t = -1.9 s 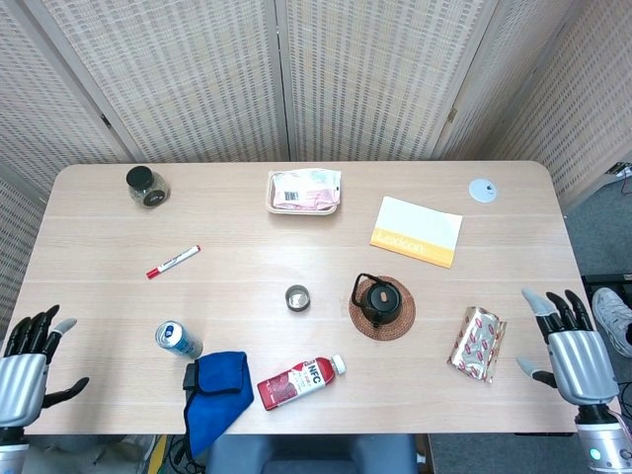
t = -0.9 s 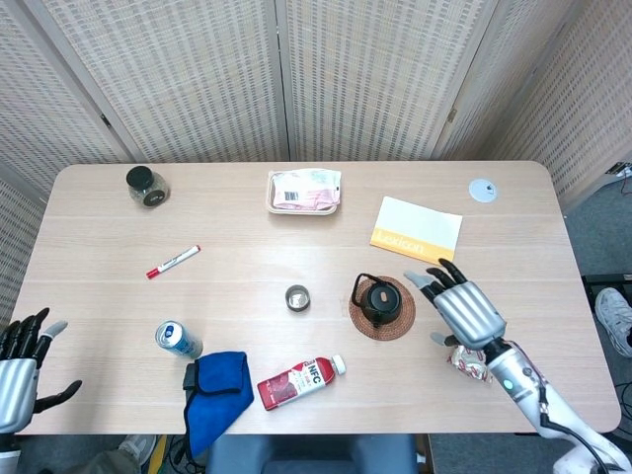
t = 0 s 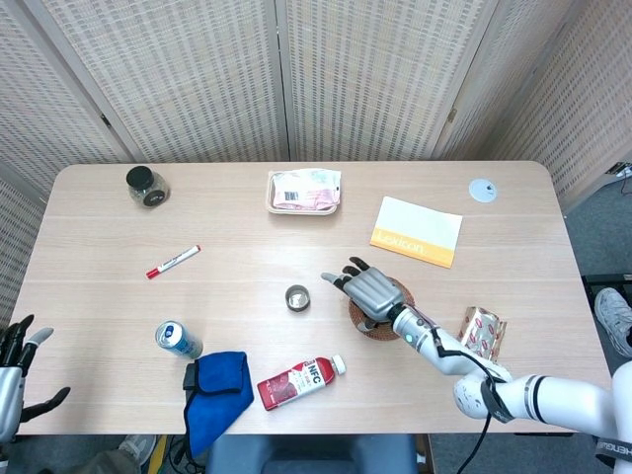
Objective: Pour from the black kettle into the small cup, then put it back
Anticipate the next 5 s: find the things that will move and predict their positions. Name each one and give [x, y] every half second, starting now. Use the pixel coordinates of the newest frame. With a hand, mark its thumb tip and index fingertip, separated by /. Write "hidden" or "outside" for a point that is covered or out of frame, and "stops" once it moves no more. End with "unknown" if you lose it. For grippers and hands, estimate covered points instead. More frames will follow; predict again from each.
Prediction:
right robot hand: [359, 327]/[322, 276] [364, 324]/[328, 276] [378, 323]/[341, 272] [408, 334]/[370, 279] [433, 327]/[395, 270] [434, 324]/[399, 269] [429, 334]/[395, 281] [419, 344]/[389, 298] [412, 349]/[386, 313] [406, 350]/[388, 317] [398, 351]/[389, 318]

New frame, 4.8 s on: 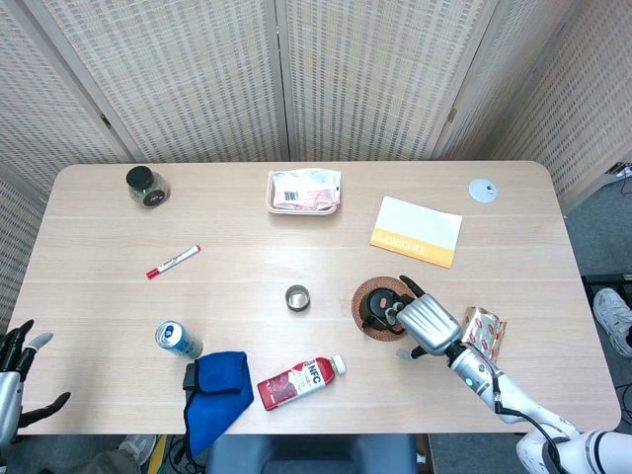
black kettle: [382, 309] [382, 309] [382, 309] [383, 309] [385, 311] [387, 312] [388, 312] [389, 312] [395, 314] [395, 312] [410, 325]
right robot hand: [398, 352]/[389, 318] [397, 350]/[389, 317] [395, 351]/[388, 317] [398, 352]/[389, 318] [403, 356]/[393, 324] [410, 359]/[397, 328] [416, 352]/[400, 328] [405, 340]/[393, 319] [389, 331]/[394, 307] [391, 326]/[400, 304] [396, 329]/[406, 306]

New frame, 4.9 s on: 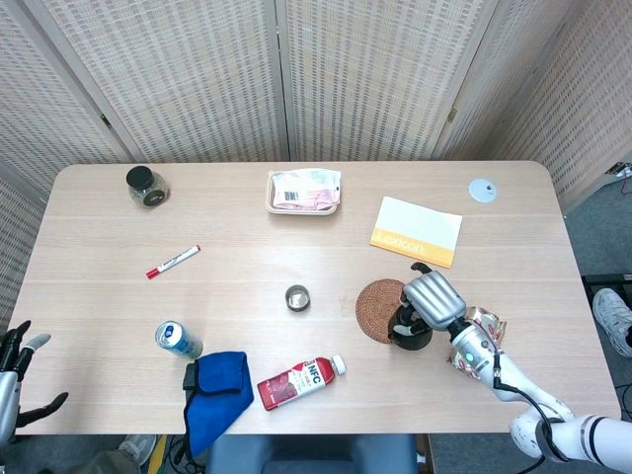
black kettle: [410, 325] [409, 324] [406, 322] [403, 317] [398, 310] [386, 296] [357, 283] [327, 272] [315, 266] [315, 262] [316, 261]
left robot hand: [67, 393]/[49, 335] [68, 392]/[50, 334] [68, 392]/[51, 334] [68, 392]/[51, 334] [68, 393]/[50, 335] [67, 395]/[48, 336] [61, 398]/[42, 340] [51, 405]/[30, 346] [47, 410]/[24, 352] [45, 414]/[22, 356] [45, 415]/[20, 357]
right robot hand: [395, 329]/[405, 305] [399, 330]/[410, 307] [396, 323]/[407, 307] [393, 314]/[404, 304] [386, 305]/[395, 297] [369, 293]/[378, 286] [338, 281]/[345, 275] [307, 276]/[313, 267] [297, 275]/[300, 264] stops

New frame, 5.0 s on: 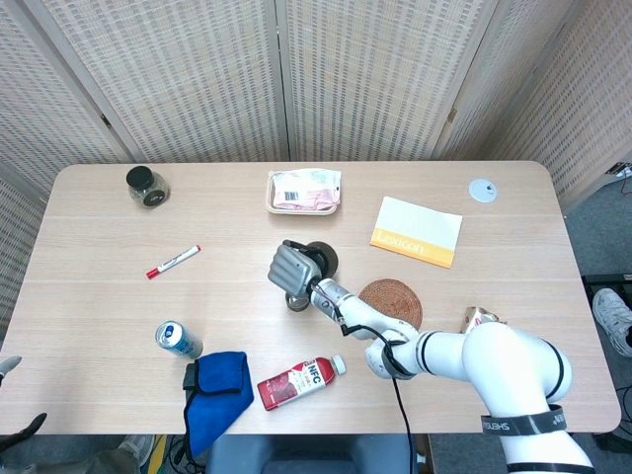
black kettle: [316, 261] [313, 261] [312, 259] [313, 259] [312, 259] [310, 261] [315, 264] [332, 271] [372, 284] [391, 297] [392, 304]
left robot hand: [45, 415]/[20, 357] [43, 416]/[18, 358] [42, 416]/[16, 360] [40, 417]/[13, 361] [38, 417]/[12, 361] [36, 418]/[9, 361] [37, 416]/[10, 360] [47, 412]/[24, 354] [61, 407]/[42, 349] stops
right robot hand: [298, 275]/[301, 261] [296, 274]/[298, 260] [295, 273]/[297, 259] [295, 273]/[297, 259] [294, 273]/[297, 259] [294, 274]/[296, 260] [297, 275]/[300, 263] [312, 274]/[318, 266] [354, 281]/[361, 276] [374, 294]/[381, 288] [377, 306]/[383, 294]

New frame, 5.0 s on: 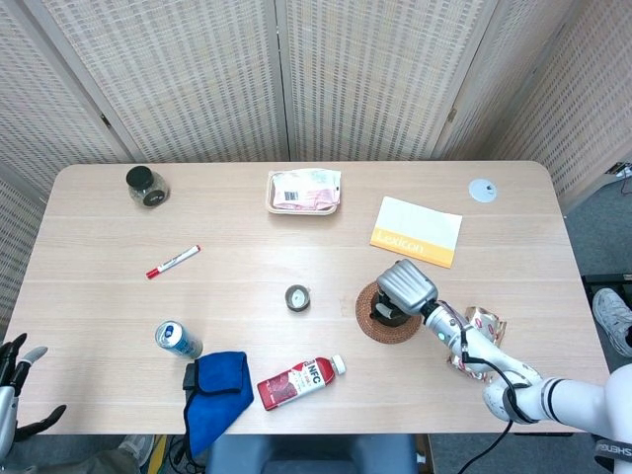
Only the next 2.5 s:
left robot hand: [65, 407]/[46, 349] [65, 407]/[45, 349] [65, 407]/[46, 349] [62, 406]/[43, 348] [64, 402]/[45, 344] [75, 393]/[60, 335]
right robot hand: [377, 306]/[383, 294] [379, 319]/[381, 296] [382, 322]/[379, 296] [381, 325]/[373, 289] [390, 312]/[378, 272] [465, 305]/[452, 258]

